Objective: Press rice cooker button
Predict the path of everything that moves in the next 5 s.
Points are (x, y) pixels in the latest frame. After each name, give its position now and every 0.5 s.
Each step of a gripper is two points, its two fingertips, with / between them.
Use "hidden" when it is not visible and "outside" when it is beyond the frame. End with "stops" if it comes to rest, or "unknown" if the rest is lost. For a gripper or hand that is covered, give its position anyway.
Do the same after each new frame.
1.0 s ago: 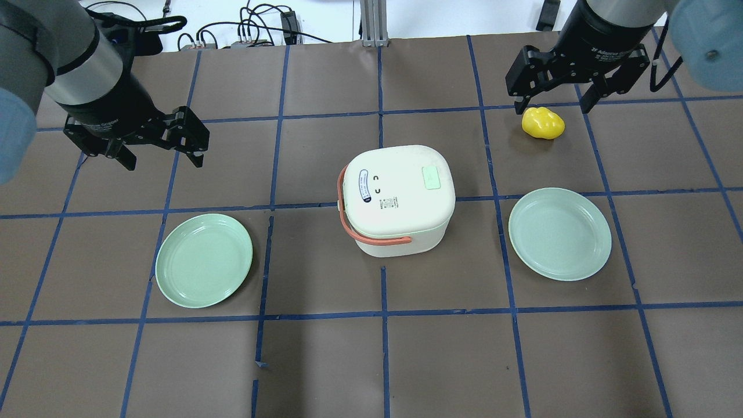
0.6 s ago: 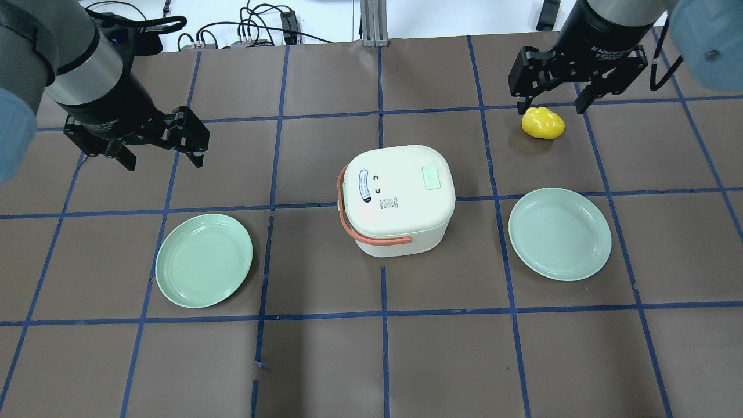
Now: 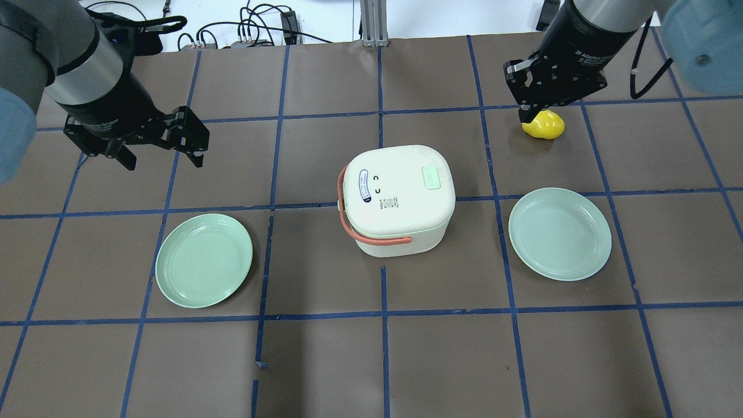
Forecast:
robot's right gripper: (519, 117)/(529, 118) (481, 137)/(481, 137) (449, 147)/(449, 147) (438, 158)/(438, 158) (431, 155)/(431, 155) (430, 156)/(431, 156) (430, 161)/(430, 161) (430, 167)/(430, 167) stops

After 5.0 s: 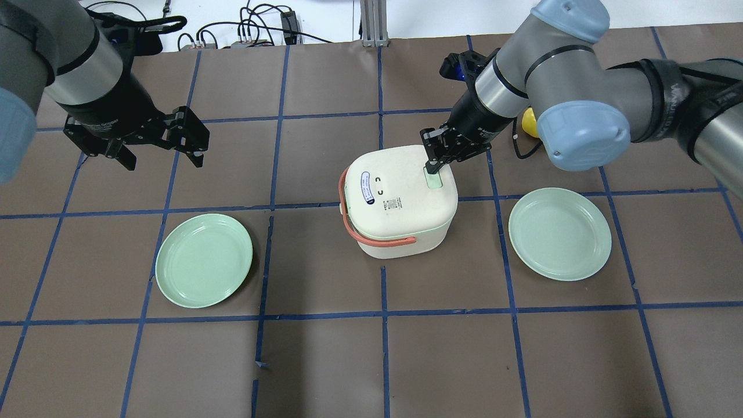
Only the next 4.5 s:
robot's right gripper: (431, 169)/(431, 169) (430, 169)/(431, 169) (430, 170)/(430, 170) (432, 164)/(435, 164) (449, 137)/(483, 136) (484, 76)/(548, 77) (513, 76)/(579, 77) (510, 99)/(573, 100) stops

